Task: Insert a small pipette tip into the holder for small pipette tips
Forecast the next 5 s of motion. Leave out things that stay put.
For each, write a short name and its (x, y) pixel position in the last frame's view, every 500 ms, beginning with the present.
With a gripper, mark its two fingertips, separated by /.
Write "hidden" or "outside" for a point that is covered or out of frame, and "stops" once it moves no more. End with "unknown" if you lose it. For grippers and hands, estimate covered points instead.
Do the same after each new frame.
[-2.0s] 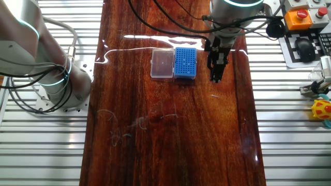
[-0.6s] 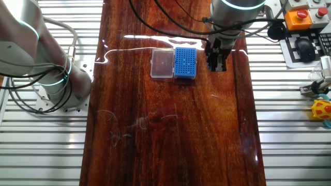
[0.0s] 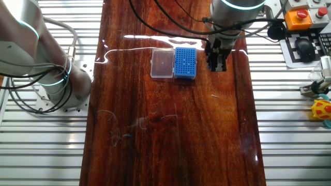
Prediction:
gripper: (211, 68)/(211, 68) (211, 68)/(211, 68) (210, 68)/(210, 68) (208, 68)/(208, 68) (205, 69)/(205, 69) (210, 74)/(210, 74) (222, 82)/(222, 82) (219, 81)/(219, 81) (219, 81)/(219, 81) (223, 88)/(223, 88) (223, 84)/(223, 92)

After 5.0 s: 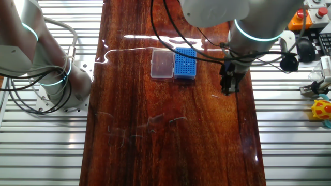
gripper: (223, 84)/(223, 92) (223, 85)/(223, 91) (218, 82)/(218, 92) (216, 83)/(216, 92) (217, 86)/(217, 91) (218, 89)/(218, 94) (218, 91)/(218, 96) stops

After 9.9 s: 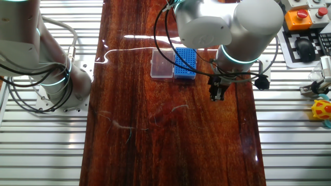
gripper: (213, 94)/(213, 96) (213, 93)/(212, 98) (213, 94)/(213, 97) (212, 94)/(212, 95) (210, 87)/(210, 88) (208, 82)/(209, 83) (206, 81)/(207, 82) (187, 78)/(187, 78) stops

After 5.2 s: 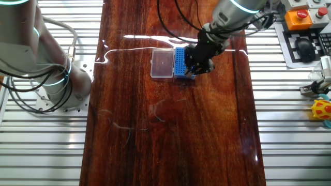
small clear pipette tip: (186, 75) (187, 75) (187, 76) (187, 75) (187, 74) (186, 74) (185, 74) (183, 75) (181, 76) (178, 77) (176, 77)
gripper: (187, 75)/(187, 76) (188, 76)/(188, 76) (188, 76)/(188, 77) (188, 76)/(189, 77) (187, 75)/(188, 75) (187, 75)/(187, 75) (185, 74)/(186, 75) (183, 75)/(183, 75) (182, 75)/(183, 76) (178, 76)/(179, 76) (177, 76)/(178, 76)

